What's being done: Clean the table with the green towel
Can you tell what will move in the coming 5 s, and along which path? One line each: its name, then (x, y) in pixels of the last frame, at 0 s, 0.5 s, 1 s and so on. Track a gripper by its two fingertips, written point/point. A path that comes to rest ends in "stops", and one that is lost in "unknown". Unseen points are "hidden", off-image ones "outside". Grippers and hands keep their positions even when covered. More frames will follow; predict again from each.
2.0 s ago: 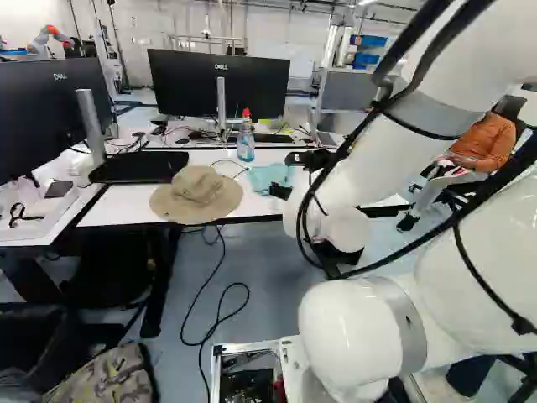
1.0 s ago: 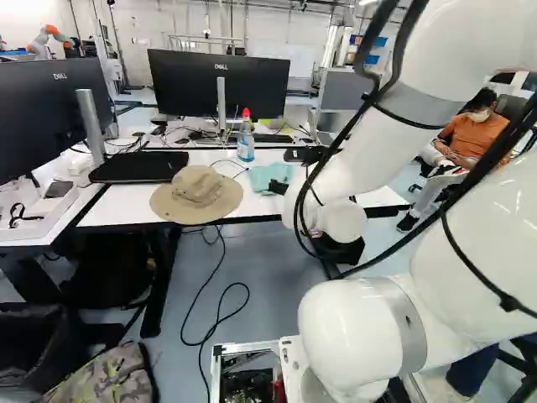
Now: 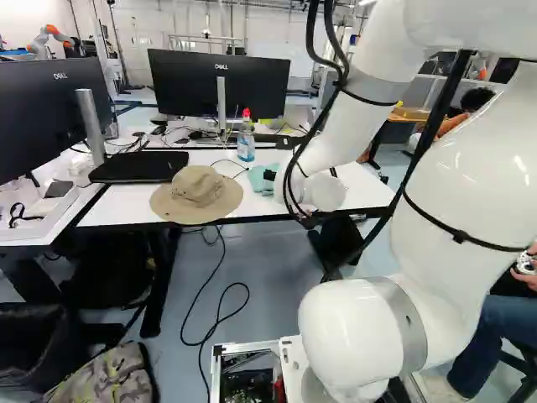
green towel: (271, 178) (271, 178) (271, 178) (271, 178) (271, 178) (272, 179) (272, 178) (273, 175) (278, 171) (284, 167) (286, 163)
robot's right gripper: (269, 173)/(302, 172) (264, 171)/(295, 171) (258, 175)/(288, 175) (254, 174)/(283, 174) (254, 176)/(283, 176) (258, 176)/(278, 176) (265, 176)/(270, 176) (265, 171)/(271, 171) (269, 166)/(275, 166) (280, 163)/(286, 163) (282, 159)/(287, 159)

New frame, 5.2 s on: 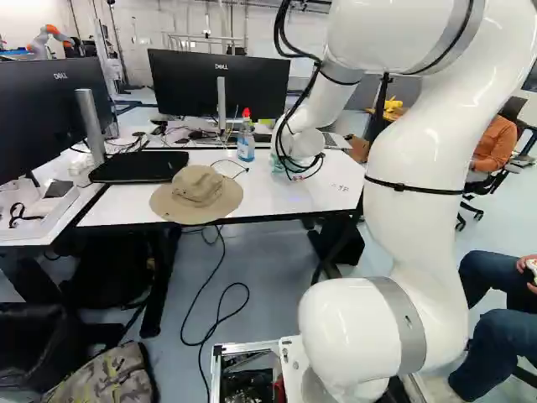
green towel: (286, 162) (288, 160) (286, 160) (285, 165) (285, 167) (285, 167) (289, 166) (292, 165) (297, 163) stops
robot's right gripper: (282, 158)/(287, 158) (283, 155)/(288, 156) (282, 157)/(287, 157) (282, 163)/(287, 163) (282, 164)/(287, 165) (282, 165)/(287, 166) (282, 165)/(287, 165) (287, 164)/(292, 164) (294, 161)/(299, 161) (301, 161)/(306, 161) (294, 162)/(299, 163)

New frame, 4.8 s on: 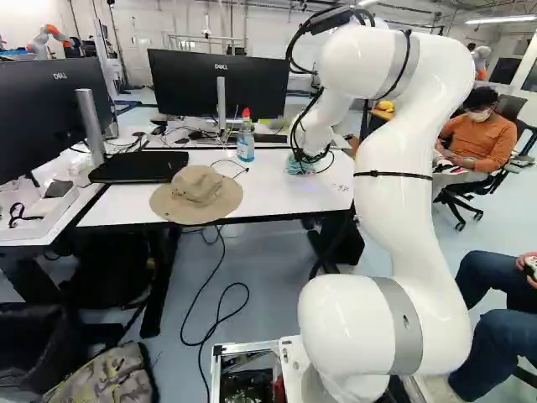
green towel: (300, 165) (292, 165) (289, 163) (297, 161) (305, 163) (299, 165) (292, 164) (289, 162) (290, 163) (289, 166) (287, 170)
robot's right gripper: (298, 162)/(303, 162) (289, 162)/(294, 163) (287, 160)/(291, 160) (295, 159)/(300, 160) (302, 161)/(307, 161) (297, 163)/(302, 163) (287, 162)/(292, 163) (287, 159)/(292, 159) (288, 157)/(293, 158) (283, 162)/(288, 162) (282, 170)/(287, 170)

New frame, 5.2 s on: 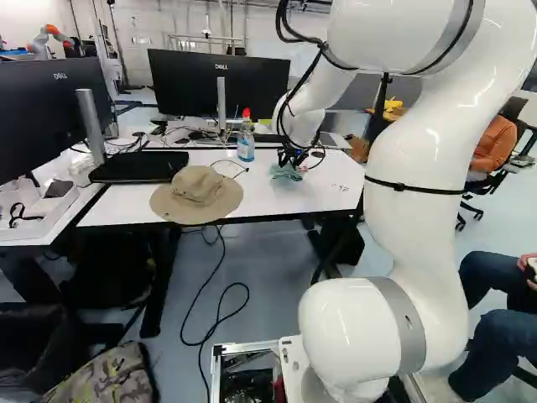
green towel: (287, 171) (288, 168) (291, 159) (292, 156) (291, 157) (291, 159) (291, 160) (291, 160) (292, 160) (297, 159) (301, 160)
robot's right gripper: (282, 171)/(288, 171) (283, 167)/(289, 167) (289, 156)/(294, 156) (288, 152)/(293, 153) (288, 155)/(293, 155) (288, 157)/(293, 157) (288, 159)/(293, 159) (288, 159)/(293, 159) (289, 159)/(293, 159) (295, 156)/(300, 157) (298, 158)/(303, 159)

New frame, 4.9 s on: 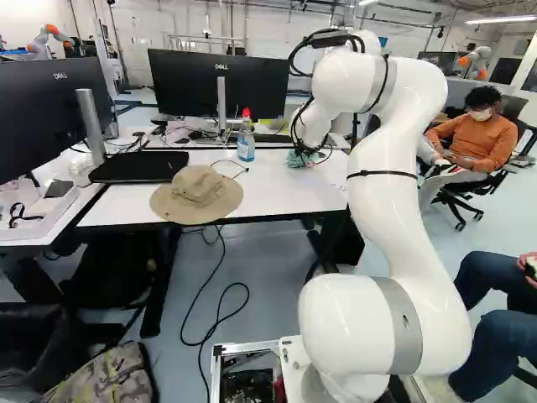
green towel: (301, 159) (298, 163) (291, 160) (294, 158) (303, 158) (304, 162) (301, 162) (297, 161) (293, 160) (292, 166) (291, 173)
robot's right gripper: (298, 157)/(303, 158) (295, 161)/(299, 161) (288, 159)/(292, 159) (290, 156)/(295, 156) (300, 157)/(305, 157) (302, 160)/(306, 161) (294, 162)/(299, 162) (291, 160)/(296, 160) (290, 157)/(295, 158) (285, 166)/(291, 167) (285, 174)/(291, 174)

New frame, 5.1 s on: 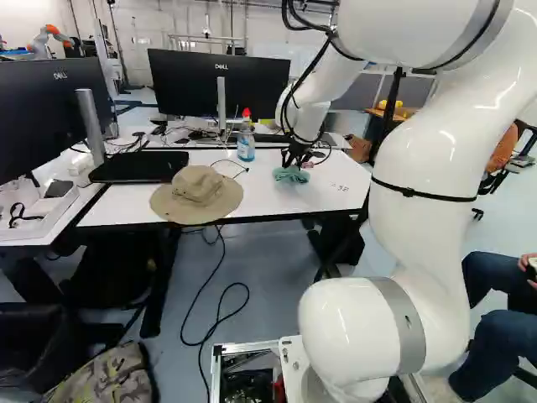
green towel: (291, 175) (297, 177) (305, 178) (312, 180) (315, 181) (319, 185) (318, 189) (319, 190) (321, 188) (327, 187) (334, 186)
robot's right gripper: (286, 175)/(292, 175) (292, 176)/(298, 176) (303, 177)/(309, 178) (308, 178)/(314, 178) (311, 179)/(317, 179) (314, 183)/(321, 184) (314, 187)/(321, 188) (314, 189)/(320, 190) (315, 188)/(322, 189) (323, 184)/(329, 186) (334, 184)/(341, 186)

